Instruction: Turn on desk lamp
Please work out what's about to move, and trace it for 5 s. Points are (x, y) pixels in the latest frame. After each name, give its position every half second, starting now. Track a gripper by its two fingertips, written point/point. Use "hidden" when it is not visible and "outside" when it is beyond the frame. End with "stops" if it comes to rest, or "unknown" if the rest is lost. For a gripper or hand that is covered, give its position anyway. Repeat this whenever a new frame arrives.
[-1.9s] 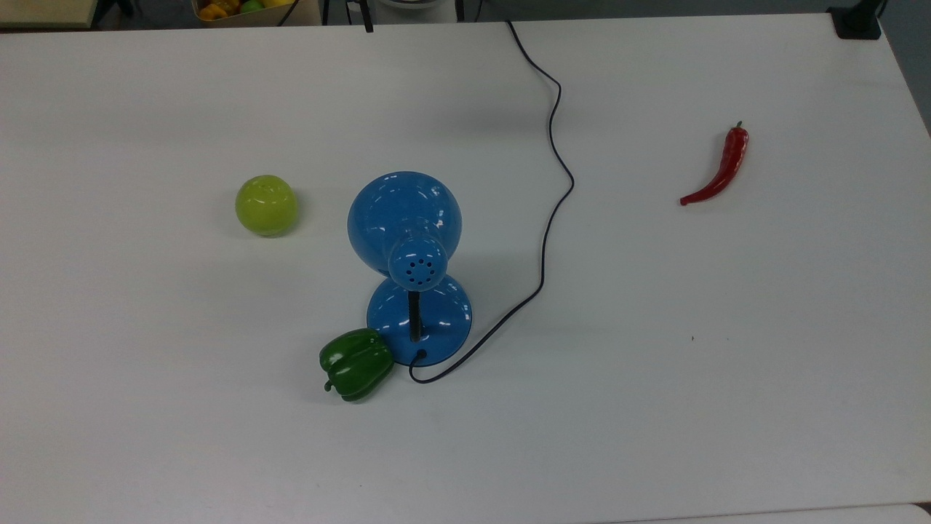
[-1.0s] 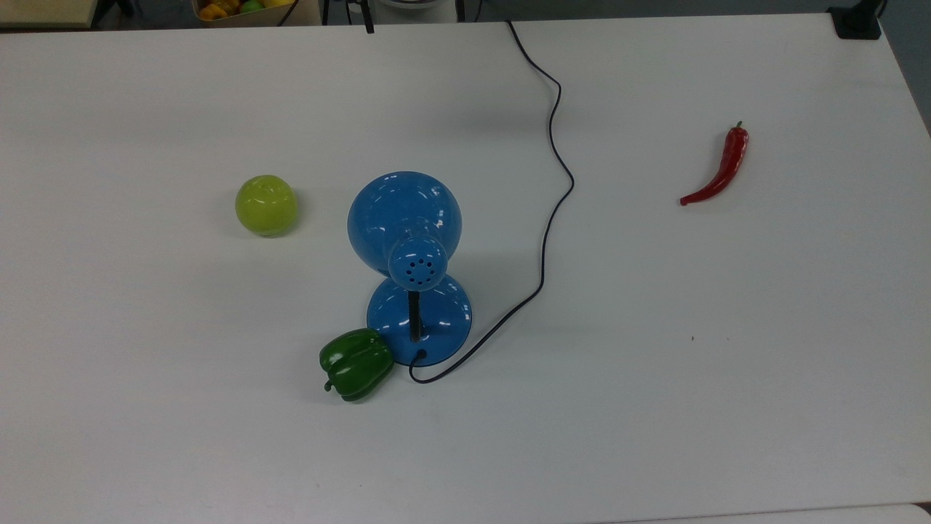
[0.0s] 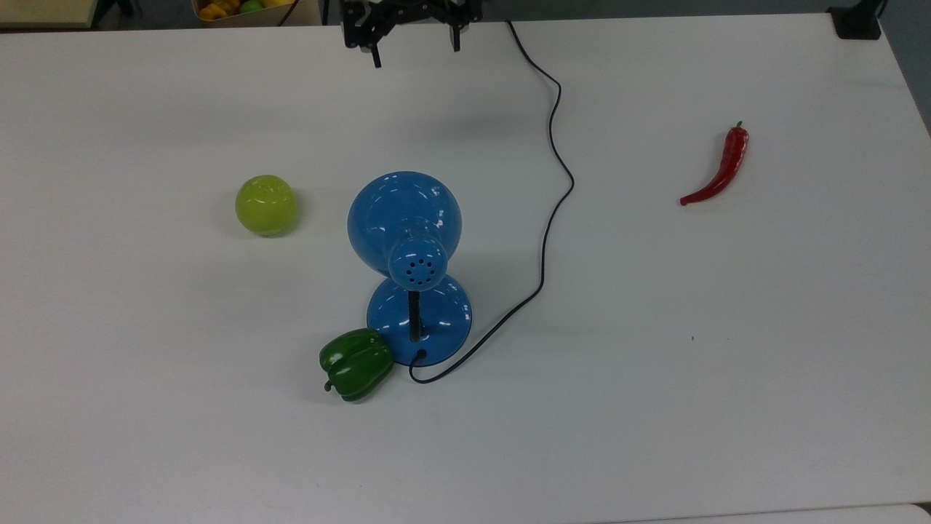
black robot gripper: (378, 65)/(457, 49) (368, 81)/(441, 68) (381, 113)/(435, 103) (403, 147)/(422, 144) (415, 194)/(420, 194) (420, 232)/(426, 232) (417, 252)/(423, 252) (408, 273)/(413, 273) (409, 283)/(415, 283) stops

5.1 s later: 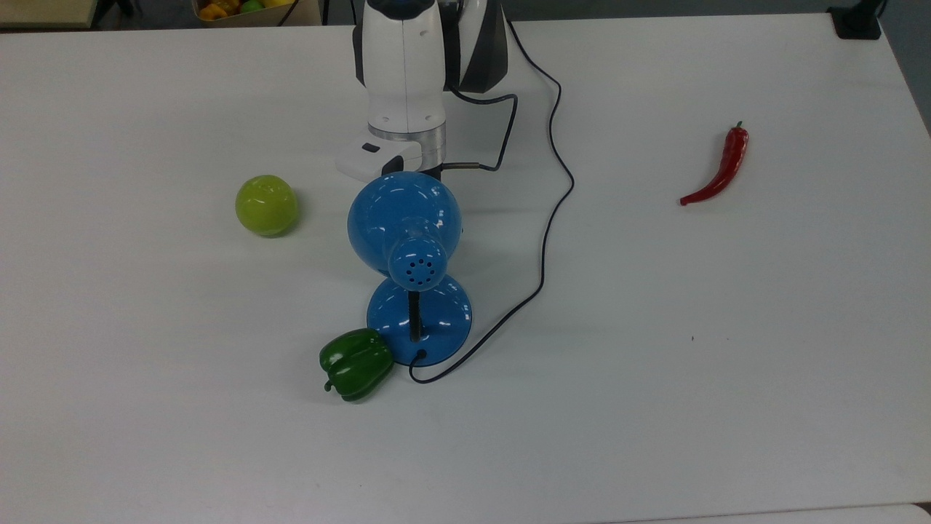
black robot gripper: (412, 287)/(417, 287) (412, 287)/(417, 287) (412, 288)/(417, 288) (412, 288)/(417, 288) (413, 293)/(419, 293) (412, 286)/(418, 286) (411, 246)/(418, 246) (407, 172)/(428, 172) (378, 80)/(456, 80) (382, 22)/(471, 22) (362, 26)/(452, 16)

